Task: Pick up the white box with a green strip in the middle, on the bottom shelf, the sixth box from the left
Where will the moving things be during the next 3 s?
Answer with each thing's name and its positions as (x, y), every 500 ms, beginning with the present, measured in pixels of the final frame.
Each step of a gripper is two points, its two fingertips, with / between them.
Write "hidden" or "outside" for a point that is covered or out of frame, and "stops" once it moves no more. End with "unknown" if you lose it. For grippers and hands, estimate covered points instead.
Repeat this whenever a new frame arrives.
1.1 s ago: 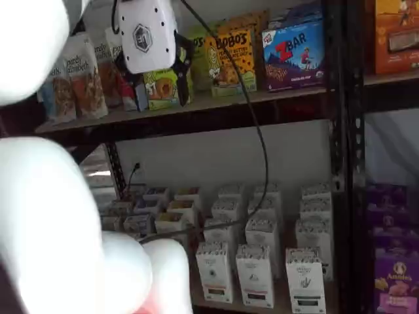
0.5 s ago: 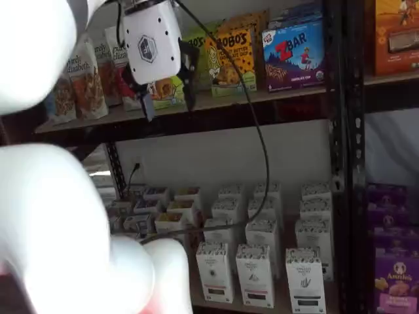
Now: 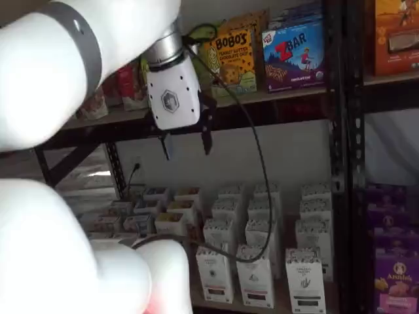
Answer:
gripper: (172, 150)/(207, 145) (187, 184)/(219, 181) (196, 222)/(226, 219) (205, 248)/(234, 245) (218, 255)/(247, 252) (237, 257)/(264, 256) (245, 256)/(272, 256)

